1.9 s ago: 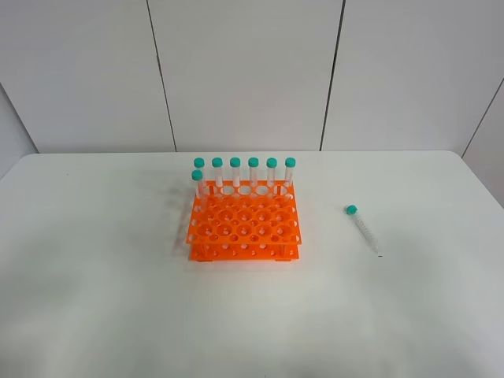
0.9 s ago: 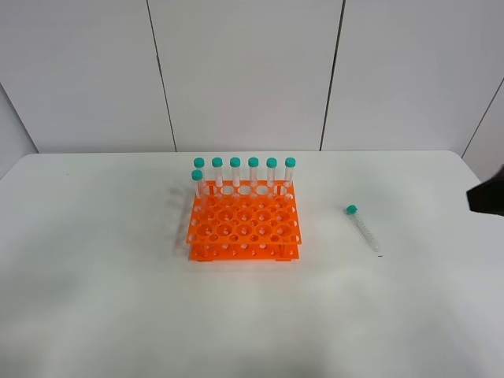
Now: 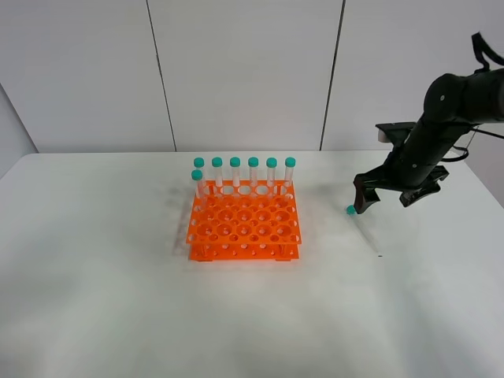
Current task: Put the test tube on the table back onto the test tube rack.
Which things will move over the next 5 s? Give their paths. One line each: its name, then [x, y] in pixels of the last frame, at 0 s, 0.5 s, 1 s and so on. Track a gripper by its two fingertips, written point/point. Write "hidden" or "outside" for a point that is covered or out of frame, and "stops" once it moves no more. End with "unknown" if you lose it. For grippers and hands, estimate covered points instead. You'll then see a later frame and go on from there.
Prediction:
clear test tube with green cap: [364, 229] [364, 229] [364, 229] [364, 229] [364, 229] [364, 229] [376, 208] [398, 172] [427, 164] [426, 200] [326, 206]
right gripper: [359, 213]/[405, 206] [355, 220]/[400, 213] [351, 227]/[396, 221] [350, 232]/[393, 226] [352, 236]/[392, 230] [353, 240]/[390, 234] [368, 222]/[397, 217] [394, 186]/[411, 182] [426, 180]/[435, 178] [424, 218]/[434, 215] [330, 225]/[337, 220]

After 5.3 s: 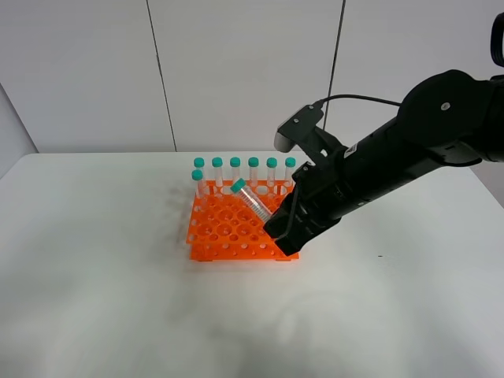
clear test tube with green cap: [260, 210] [248, 216] [247, 213] [245, 210] [245, 209] stops
left gripper: outside outside outside [194, 146]/[172, 163] [218, 156]/[195, 170] [243, 167]/[220, 178] [243, 167]/[222, 177] [235, 169]/[229, 173] stops
right gripper: [267, 229]/[272, 222] [255, 233]/[261, 225] [252, 230]/[259, 222] [250, 227]/[257, 219] [248, 225]/[255, 217] [246, 223]/[253, 215] [242, 221]/[250, 213] [242, 221]/[250, 213] [234, 224]/[253, 207] [252, 203]/[279, 178] [343, 168]/[389, 150]

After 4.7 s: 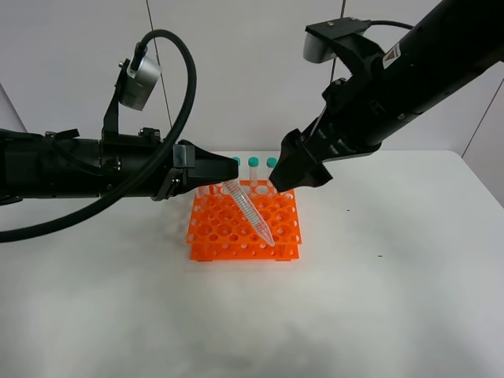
clear test tube with green cap: [246, 206] [246, 206] [246, 206] [246, 206] [246, 206] [239, 185] [232, 163] [226, 141] [163, 141] [151, 152] [206, 171]
left gripper: [237, 169]/[232, 172] [237, 169]/[232, 172] [237, 169]/[232, 172] [237, 169]/[232, 172] [237, 169]/[232, 172] [225, 143]/[220, 147] [213, 116]/[207, 122] [201, 89]/[195, 97] [157, 107]/[150, 109] [157, 130]/[148, 128] [215, 149]/[205, 147]
right gripper: [272, 183]/[298, 158] [399, 155]/[460, 144] [425, 178]/[491, 169] [463, 250]/[498, 244] [502, 321]/[502, 319] outside outside outside outside outside outside

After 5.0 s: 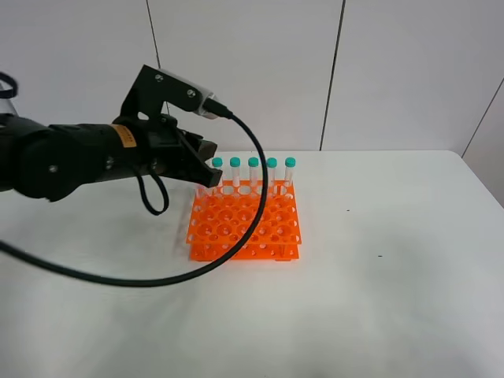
clear test tube with green cap: [206, 171] [218, 169] [214, 165] [216, 177] [218, 190] [219, 195] stops
left gripper: [215, 149]/[205, 147] [230, 145]/[220, 143] [222, 141]/[212, 139] [224, 154]/[214, 152] [226, 166]/[216, 165] [228, 172]/[218, 170] [230, 174]/[220, 172] [229, 174]/[219, 172] [227, 174]/[217, 172] [228, 175]/[213, 172] [228, 128]/[195, 124]

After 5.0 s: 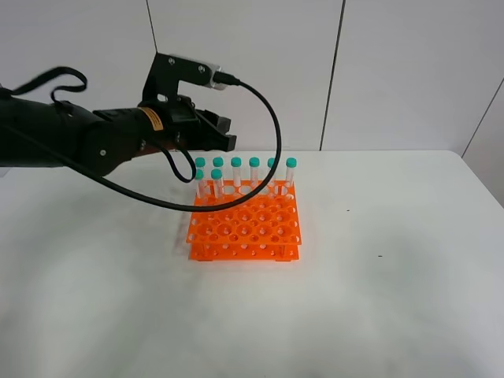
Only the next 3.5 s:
left gripper: [228, 124]/[194, 120] [192, 132]/[158, 129] [144, 156]/[107, 155] [96, 180]/[56, 181] [61, 201]/[17, 202] outside outside outside

